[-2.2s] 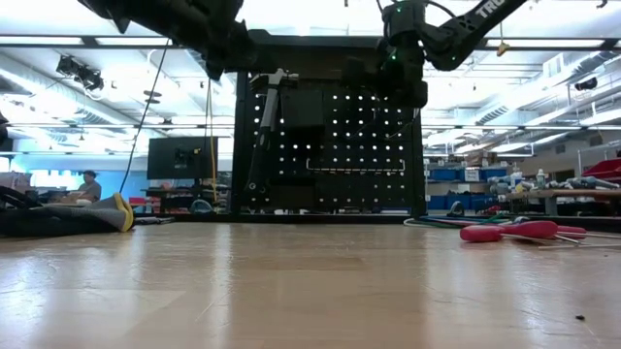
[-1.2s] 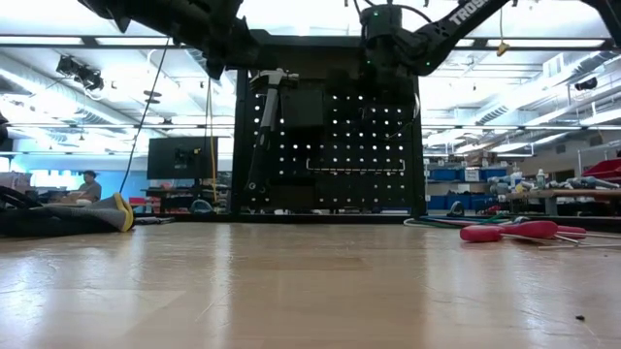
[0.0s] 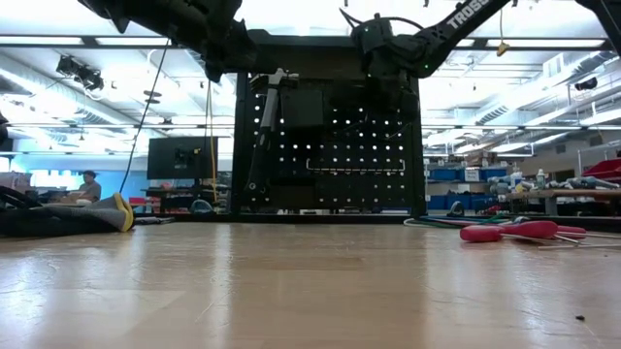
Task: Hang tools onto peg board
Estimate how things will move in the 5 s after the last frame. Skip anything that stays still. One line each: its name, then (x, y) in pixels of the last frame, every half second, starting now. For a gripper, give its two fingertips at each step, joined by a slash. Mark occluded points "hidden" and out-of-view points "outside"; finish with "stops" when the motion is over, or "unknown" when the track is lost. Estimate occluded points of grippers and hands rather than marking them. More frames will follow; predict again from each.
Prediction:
robot's left gripper: (276, 70)/(277, 68) (276, 68)/(277, 67) (277, 66)/(279, 64) (277, 63)/(278, 61) (276, 63)/(277, 60) (276, 61)/(276, 58) (276, 55)/(277, 52) (273, 65)/(274, 63) (266, 80)/(266, 79) stops
robot's right gripper: (360, 110)/(378, 114) (348, 103)/(373, 112) (349, 98)/(375, 117) (348, 103)/(374, 121) (336, 104)/(360, 126) (341, 96)/(367, 118) (346, 108)/(375, 125) (334, 77)/(357, 82) (335, 95)/(336, 94) (330, 115)/(330, 115) (346, 113)/(346, 112)

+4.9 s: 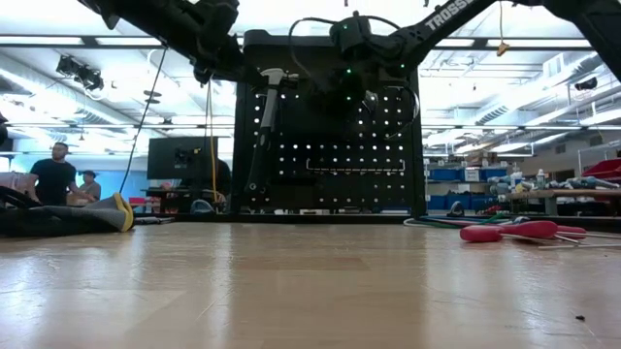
robot's left gripper: (264, 83)/(264, 83) (263, 84)/(264, 84) (260, 90)/(261, 89) (264, 78)/(266, 77) (263, 89)/(268, 84) (258, 98)/(263, 94) (263, 92)/(267, 88) stops
robot's right gripper: (341, 115)/(341, 115) (356, 103)/(356, 103) (371, 77)/(372, 76) (377, 85)/(388, 86) (360, 71)/(388, 87) (360, 75)/(387, 93) (351, 87)/(374, 109) (349, 80)/(370, 104) (350, 81)/(369, 106) (353, 82)/(371, 105) (352, 82)/(367, 102)

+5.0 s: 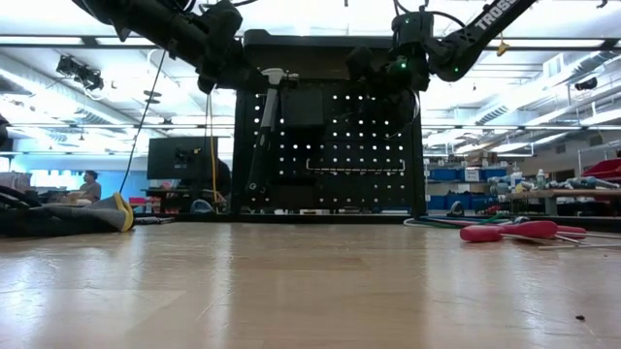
curved metal pegboard hook: (350, 106) (349, 103) (348, 100) (350, 102) (353, 106) (353, 107) (352, 106) (351, 106) (354, 108) (359, 112) (361, 113)
robot's left gripper: (264, 90)/(268, 85) (264, 90)/(268, 85) (264, 89)/(268, 85) (264, 90)/(268, 86) (264, 90)/(268, 85) (264, 90)/(268, 86) (263, 92)/(267, 88) (262, 93)/(266, 89) (262, 93)/(266, 89) (263, 92)/(267, 88) (257, 70)/(259, 64)
robot's right gripper: (352, 82)/(367, 102) (350, 83)/(360, 97) (349, 87)/(360, 99) (345, 94)/(362, 110) (342, 84)/(362, 107) (344, 81)/(361, 109) (337, 90)/(353, 117) (343, 97)/(355, 115) (348, 102)/(366, 113) (352, 122)/(381, 131) (372, 112)/(402, 116)

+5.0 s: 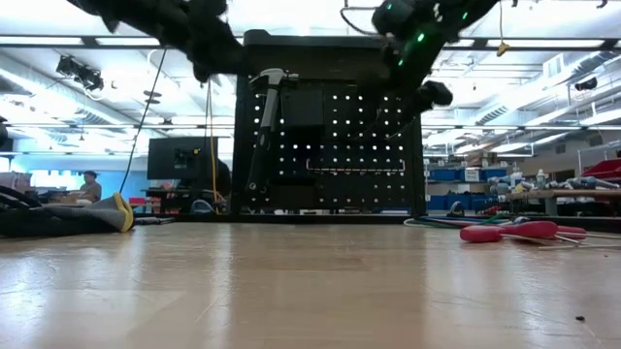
small red T-handle hex key: (565, 234) (565, 234) (565, 234) (565, 234) (565, 234) (566, 234) (503, 190) (431, 149) (413, 157) (395, 165) (388, 171)
robot's left gripper: (257, 70)/(259, 64) (236, 65)/(234, 58) (261, 130)/(263, 122) (298, 152)/(298, 143) (300, 171)/(299, 162) (297, 176)/(296, 168) (296, 177)/(295, 168) (295, 168)/(295, 160) (277, 199)/(276, 192) (262, 211)/(262, 205) (266, 206)/(266, 199)
robot's right gripper: (372, 112)/(402, 116) (380, 123)/(396, 122) (387, 180)/(401, 178) (509, 168)/(502, 173) (592, 189)/(581, 192) (600, 251)/(579, 244) (565, 227)/(562, 226) (420, 149)/(420, 148) (385, 165)/(386, 165) (390, 169)/(390, 169) (387, 175)/(395, 177)

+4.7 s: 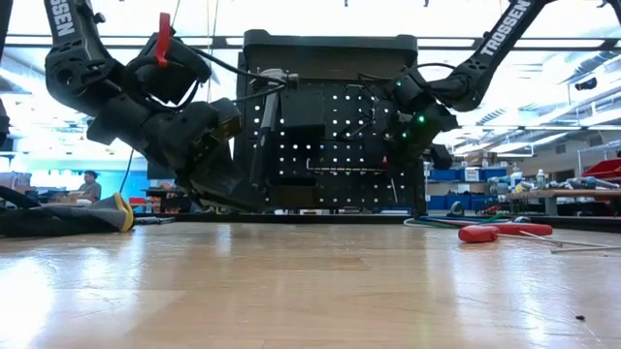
medium red T-handle hex key: (488, 235) (488, 235) (488, 235) (488, 235) (470, 224) (425, 198) (379, 172) (358, 160) (373, 152) (363, 155) (363, 162)
robot's left gripper: (263, 209)/(264, 203) (266, 205)/(267, 198) (272, 195)/(272, 187) stops
robot's right gripper: (390, 171)/(391, 171) (388, 166)/(401, 167) (445, 125)/(450, 136) (552, 226)/(553, 224) (513, 238)/(515, 235) (436, 195)/(437, 195) (357, 143)/(357, 143) (358, 161)/(358, 161) (385, 150)/(386, 150) (360, 157)/(360, 157) (363, 162)/(363, 162)

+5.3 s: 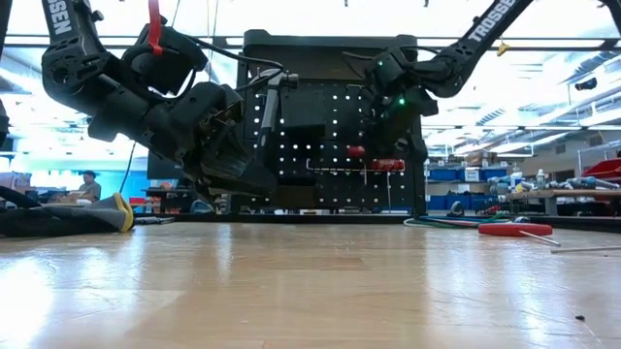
medium red T-handle hex key: (364, 159) (367, 168) stops
large red T-handle hex key: (519, 231) (519, 231) (519, 231) (519, 231) (519, 231) (520, 231) (520, 231) (479, 208) (410, 171) (360, 160) (343, 163)
robot's right gripper: (366, 156)/(366, 156) (368, 164)/(369, 165) (366, 166)/(367, 166) (363, 165)/(371, 168) (390, 144)/(400, 146) (454, 150)/(466, 152) (539, 222)/(559, 219) (525, 243)/(532, 244) (431, 177)/(431, 177) (354, 156)/(354, 156) (342, 166)/(342, 166)

